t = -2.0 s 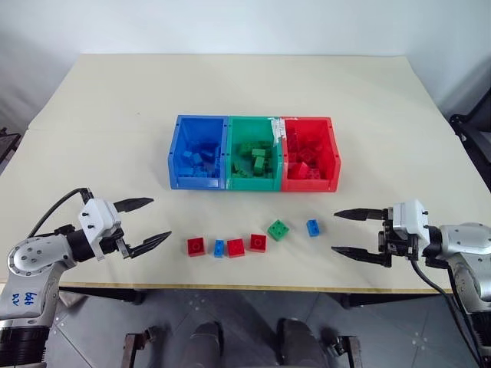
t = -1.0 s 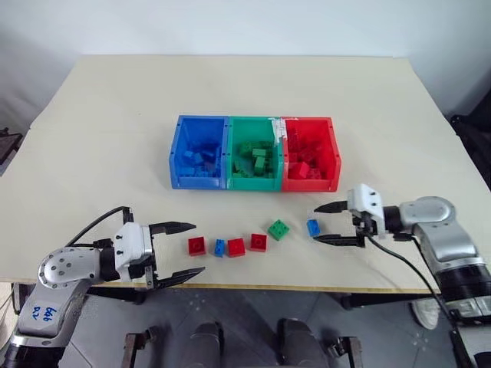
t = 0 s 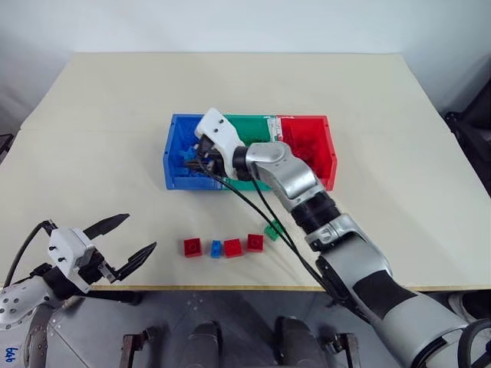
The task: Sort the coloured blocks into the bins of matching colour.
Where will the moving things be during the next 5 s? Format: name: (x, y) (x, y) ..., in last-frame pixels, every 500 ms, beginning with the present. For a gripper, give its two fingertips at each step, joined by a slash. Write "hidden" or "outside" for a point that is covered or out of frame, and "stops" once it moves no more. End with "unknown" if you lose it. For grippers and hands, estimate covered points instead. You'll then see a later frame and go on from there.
green block: (274, 229) (273, 229) (273, 229) (275, 229) (270, 207) (254, 156) (256, 167) (254, 168) (260, 168) (260, 169) (254, 168)
red block: (255, 242) (254, 243) (253, 243) (255, 242) (254, 242) (253, 243) (253, 243) (252, 243) (257, 244) (271, 219) (301, 150)
left gripper: (130, 215)/(156, 242) (160, 212)/(181, 245) (193, 210)/(206, 248) (192, 222)/(203, 261) (176, 224)/(191, 261) (145, 218)/(166, 250) (169, 216)/(184, 252) (194, 218)/(202, 258) (177, 226)/(188, 264) (176, 218)/(190, 256) (162, 217)/(182, 249)
right gripper: (189, 149)/(183, 163) (256, 181)/(253, 209) (302, 210)/(303, 247) (268, 215)/(270, 250) (262, 199)/(259, 218) (253, 139)/(241, 162) (294, 166)/(284, 199) (320, 214)/(315, 244) (273, 229)/(269, 252) (266, 209)/(262, 225) (305, 127)/(291, 141)

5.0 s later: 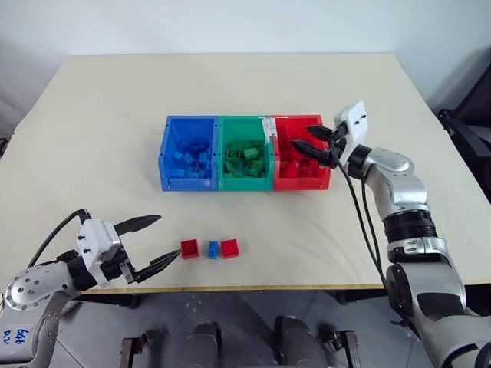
small blue block: (188, 159) (193, 158) (193, 159) (198, 157) hidden hidden (186, 159) (203, 156) (198, 158) stops
green block: (254, 168) (258, 168) (258, 169) (262, 169) (266, 169) (264, 168) (252, 169) (268, 169) (263, 169) stops
red block: (301, 150) (301, 156) (302, 157) (307, 158) (311, 159) (310, 158) (297, 156) (313, 159) (308, 158) stops
red block: (229, 248) (232, 248) (232, 248) (236, 241) (285, 157) (304, 160) (292, 163) (308, 164) (303, 164) stops
small blue block: (213, 249) (216, 248) (216, 248) (220, 246) (222, 245) (220, 245) (211, 248) (223, 244) (219, 245) (210, 220) (190, 157)
red block: (189, 248) (193, 247) (193, 247) (196, 246) (200, 243) (199, 245) (188, 250) (201, 243) (199, 246) (194, 223) (178, 168)
left gripper: (162, 217)/(182, 249) (124, 224)/(143, 254) (221, 215)/(222, 254) (239, 232)/(242, 249) (287, 152)/(292, 167) (299, 118)/(317, 147) (189, 169)/(201, 204) (165, 205)/(176, 241) (210, 225)/(212, 255) (219, 212)/(221, 229) (196, 148)/(206, 160)
right gripper: (305, 127)/(291, 141) (311, 206)/(309, 243) (318, 234)/(317, 274) (322, 234)/(315, 273) (363, 202)/(334, 224) (374, 196)/(338, 215) (328, 201)/(311, 234) (296, 209)/(292, 248) (310, 219)/(303, 256) (322, 217)/(308, 251) (331, 193)/(310, 223)

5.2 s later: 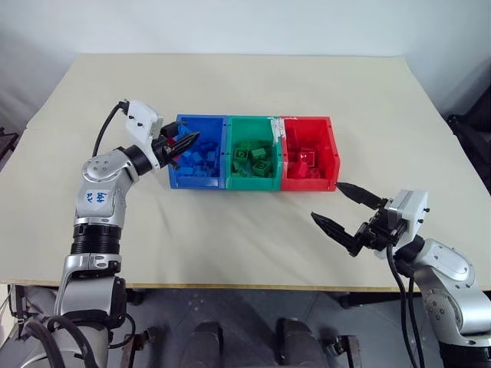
small blue block: (183, 132) (184, 142) (188, 191) (207, 232) (212, 228) (206, 191) (200, 154) (189, 142) (180, 163) stops
red block: (172, 146) (170, 163) (169, 205) (186, 238) (189, 246) (189, 244) (189, 242) (186, 243) (184, 244) (188, 242) (189, 241)
left gripper: (186, 123)/(200, 133) (189, 133)/(201, 145) (195, 184)/(202, 200) (211, 220)/(213, 243) (211, 210)/(214, 242) (203, 177)/(211, 201) (196, 145)/(209, 161) (170, 139)/(188, 156) (125, 182)/(144, 212) (153, 218)/(156, 252) (199, 224)/(192, 255)
right gripper: (335, 183)/(311, 212) (331, 191)/(309, 220) (325, 197)/(305, 226) (323, 207)/(307, 241) (320, 219)/(310, 257) (327, 204)/(312, 240) (333, 190)/(313, 223) (329, 186)/(310, 220) (305, 203)/(299, 243) (296, 228)/(299, 270) (304, 237)/(306, 280)

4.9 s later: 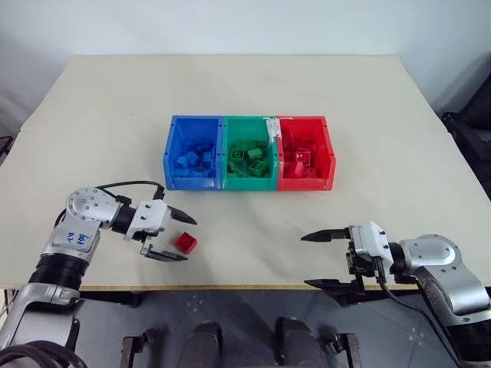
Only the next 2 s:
red block: (186, 243) (200, 231) (280, 160) (296, 147) (291, 147)
left gripper: (197, 224)/(189, 258) (206, 223)/(203, 241) (281, 151)/(289, 171) (294, 128)/(305, 157) (207, 163)/(221, 197)
right gripper: (301, 238)/(304, 281) (315, 232)/(312, 273) (352, 206)/(327, 234) (355, 196)/(325, 222) (327, 191)/(307, 222)

